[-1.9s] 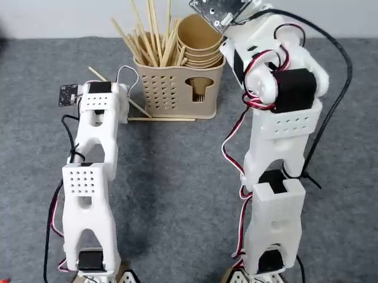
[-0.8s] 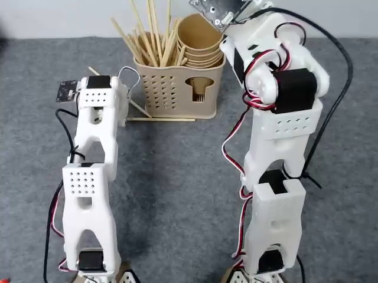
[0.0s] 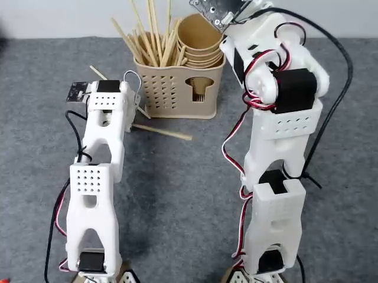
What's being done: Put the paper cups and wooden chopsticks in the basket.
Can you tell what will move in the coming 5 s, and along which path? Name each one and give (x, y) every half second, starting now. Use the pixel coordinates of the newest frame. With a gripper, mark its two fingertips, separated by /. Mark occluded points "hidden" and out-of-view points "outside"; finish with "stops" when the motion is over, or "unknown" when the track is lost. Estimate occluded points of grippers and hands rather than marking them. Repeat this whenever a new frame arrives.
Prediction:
wooden chopstick: (150, 129) (144, 113) (98, 81) (109, 32) (134, 35) (143, 41) (146, 43) (148, 46) stops
left gripper: (121, 120)/(121, 124) (113, 99)/(112, 104) (66, 59)/(65, 63) (86, 9)/(88, 12) (120, 11)/(123, 13) (134, 11)/(142, 14) (139, 5)/(156, 11) (144, 2)/(167, 11) (134, 35)/(143, 45) (124, 69)/(118, 80) (120, 82)/(111, 92)
right gripper: (233, 47)/(241, 40) (233, 47)/(241, 40) (238, 46)/(246, 39) (240, 46)/(248, 39) (240, 46)/(248, 39) (241, 46)/(249, 39) (242, 46)/(250, 39) (243, 45)/(252, 38) stops

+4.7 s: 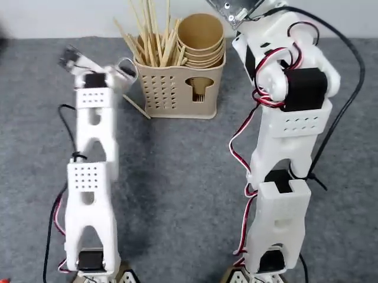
wooden chopstick: (120, 92) (120, 92) (120, 92) (120, 93) (110, 91) (100, 90) (103, 80) (124, 54) (141, 35) (144, 39) (146, 43)
left gripper: (120, 80)/(110, 91) (120, 83)/(112, 92) (119, 85)/(113, 92) (119, 88)/(115, 92) (109, 88)/(106, 91) (100, 87)/(97, 90) (101, 72)/(99, 75) (117, 37)/(118, 39) (124, 10)/(129, 13) (96, 21)/(109, 22) (68, 32)/(88, 32)
right gripper: (244, 45)/(252, 38) (247, 45)/(255, 38) (250, 45)/(259, 38) (253, 44)/(262, 37) (253, 44)/(261, 37) (252, 43)/(261, 36) (252, 43)/(260, 36) (252, 43)/(260, 36) (252, 45)/(261, 38) (251, 53)/(263, 48) (251, 62)/(265, 58)

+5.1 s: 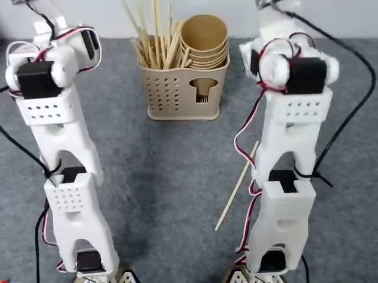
wooden chopstick: (237, 186) (237, 186) (237, 186) (237, 186) (235, 186) (222, 178) (190, 144) (156, 86) (156, 46) (162, 22) (167, 29)
left gripper: (63, 34)/(84, 34) (61, 34)/(83, 34) (54, 35)/(76, 35) (49, 35)/(71, 35) stops
right gripper: (250, 64)/(266, 60) (236, 126)/(253, 123) (228, 171)/(246, 169) (229, 182)/(247, 180) (230, 181)/(243, 181) (221, 171)/(225, 171) (185, 140)/(190, 139) (147, 79)/(152, 76) (143, 31)/(148, 29) (147, 1)/(152, 0) (153, 6)/(159, 6)

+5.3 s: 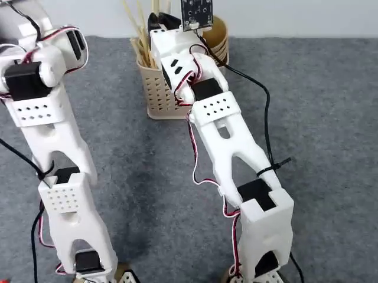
wooden chopstick: (167, 37) (166, 37) (165, 42) stops
left gripper: (49, 35)/(71, 35) (49, 35)/(71, 35) (49, 35)/(71, 35) (49, 35)/(71, 35) (49, 35)/(71, 35) (49, 58)/(71, 58) (49, 87)/(72, 85) (50, 115)/(72, 113) (70, 145)/(90, 143) (96, 174)/(113, 173) (107, 188)/(122, 187)
right gripper: (152, 13)/(158, 11) (151, 11)/(157, 10) (152, 23)/(172, 19) (167, 14)/(185, 10) (183, 4)/(198, 2) (210, 38)/(221, 36) (239, 82)/(247, 80) (268, 126)/(273, 125) (263, 147)/(267, 146) (249, 163)/(253, 162) (245, 189)/(249, 188)

